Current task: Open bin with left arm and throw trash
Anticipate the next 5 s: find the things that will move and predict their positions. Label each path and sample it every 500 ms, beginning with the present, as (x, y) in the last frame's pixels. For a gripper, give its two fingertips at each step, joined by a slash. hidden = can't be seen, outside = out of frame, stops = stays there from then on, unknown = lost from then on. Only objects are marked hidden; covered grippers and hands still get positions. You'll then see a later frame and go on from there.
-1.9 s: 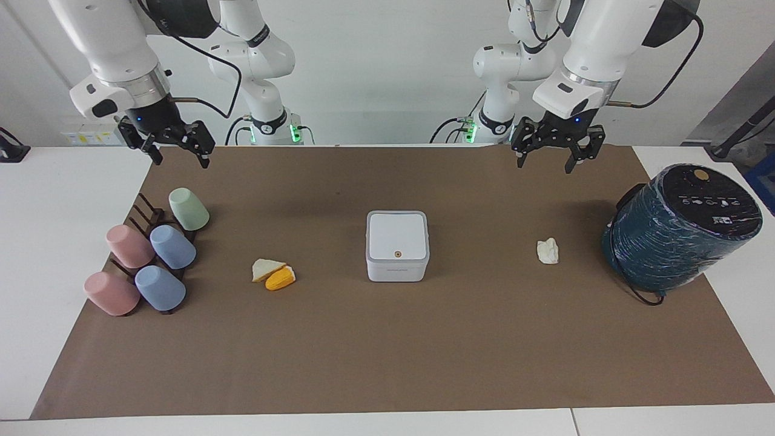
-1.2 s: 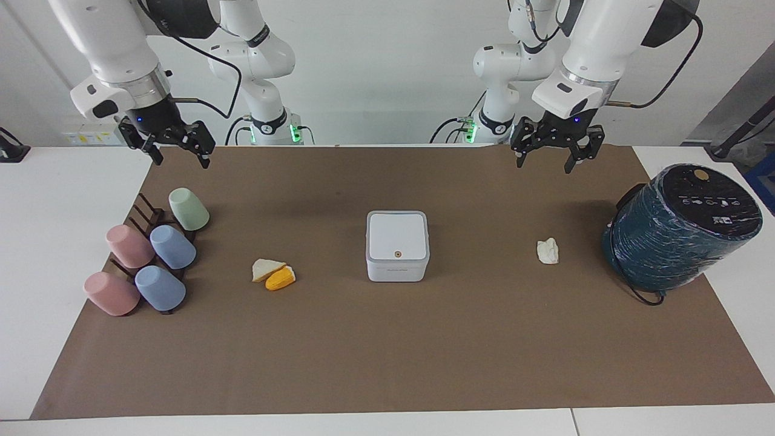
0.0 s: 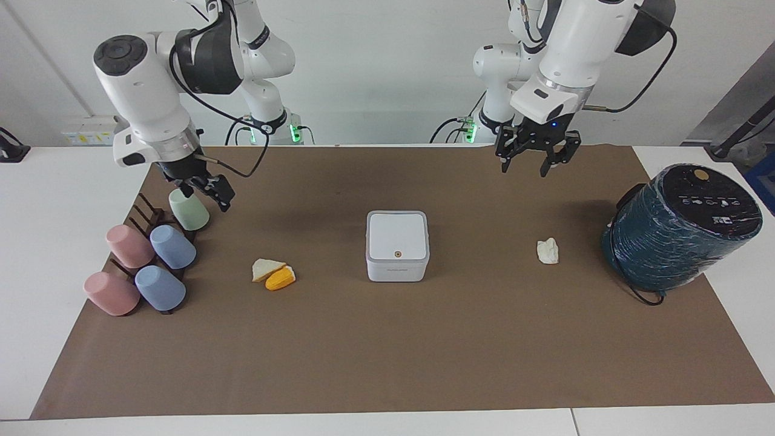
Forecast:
orange food piece: (280, 279) (280, 279) (280, 279) (280, 279) (279, 280) (277, 280) (276, 280) (273, 273) (265, 255) (300, 224) (353, 226)
robot's left gripper: (492, 174)/(517, 176) (452, 193)/(452, 193) (415, 226)/(415, 227) (403, 247)/(404, 247) (398, 255)/(398, 255) (396, 255)/(397, 255) (396, 255)/(397, 255) (399, 250)/(399, 250) (412, 221)/(412, 221) (442, 189)/(443, 189) (522, 204)/(524, 204)
robot's right gripper: (198, 206)/(230, 220) (241, 242)/(268, 260) (264, 257)/(285, 277) (267, 262)/(286, 283) (276, 268)/(291, 285) (280, 274)/(288, 283) (278, 273)/(287, 281) (269, 257)/(282, 261) (262, 235)/(276, 236) (297, 221)/(312, 220) (352, 225)/(366, 225)

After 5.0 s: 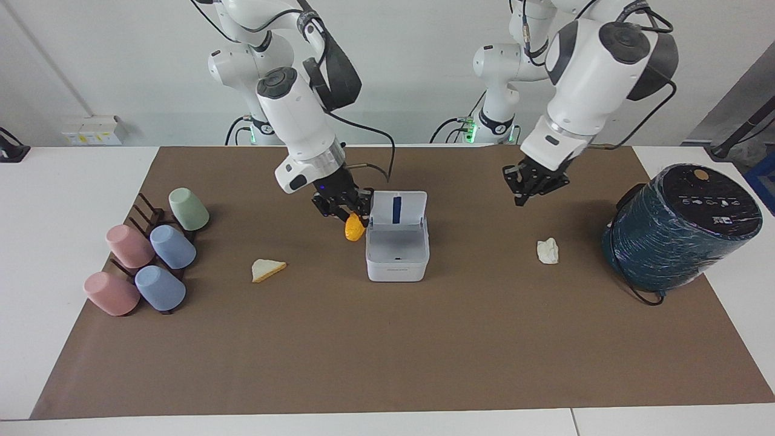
orange food piece: (354, 226) (360, 228) (378, 231) (402, 242) (411, 247) stops
crumpled white paper: (547, 251) (547, 251) (547, 251) (547, 251) (547, 251) (547, 251) (547, 252) (548, 253) (523, 253) (457, 245) (404, 247)
robot's left gripper: (523, 204)/(526, 204) (531, 237)/(563, 239) (546, 252)/(581, 252) (547, 263)/(579, 263) (533, 262)/(563, 262) (534, 256)/(563, 256) (542, 256)/(553, 256) (545, 259)/(549, 259) (498, 255)/(502, 255) (421, 243)/(424, 243) (395, 243)/(410, 241)
robot's right gripper: (352, 225)/(366, 225) (380, 230)/(393, 231) (385, 230)/(399, 232) (378, 228)/(410, 230) (340, 239)/(375, 241) (246, 249)/(283, 255) (221, 264)/(258, 270) (231, 272)/(265, 278) (241, 276)/(274, 280) (249, 277)/(276, 280) (259, 278)/(267, 279)

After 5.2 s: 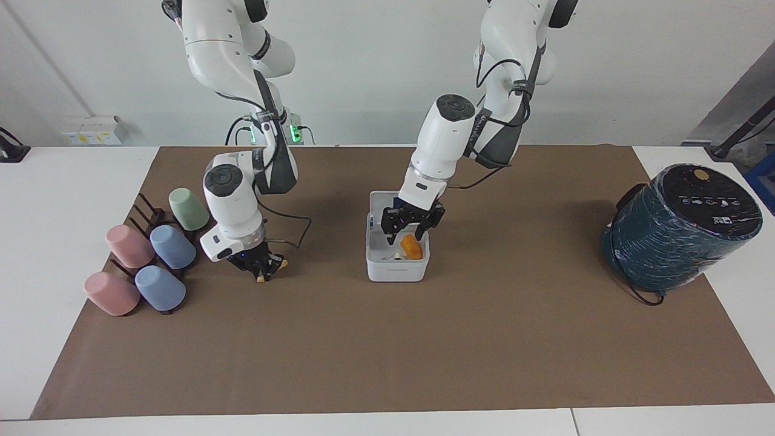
triangular bread slice: (269, 269) (271, 267) (279, 262) (349, 250) (388, 241) (398, 239) (389, 257) stops
robot's left gripper: (392, 243)/(416, 240) (405, 232)/(437, 225) (484, 209)/(520, 206) (543, 170)/(584, 172) (533, 174)/(573, 177) (537, 175)/(576, 178) (549, 163)/(589, 165) (552, 162)/(594, 164) (556, 165)/(599, 167) stops
robot's right gripper: (259, 278)/(267, 279) (259, 276)/(263, 277) (268, 273)/(272, 274) (339, 259)/(343, 260) (382, 248)/(386, 249) (386, 247)/(392, 249) (374, 242)/(400, 249) (337, 256)/(369, 262) (256, 270)/(294, 274) (197, 238)/(239, 243) (153, 190)/(196, 194)

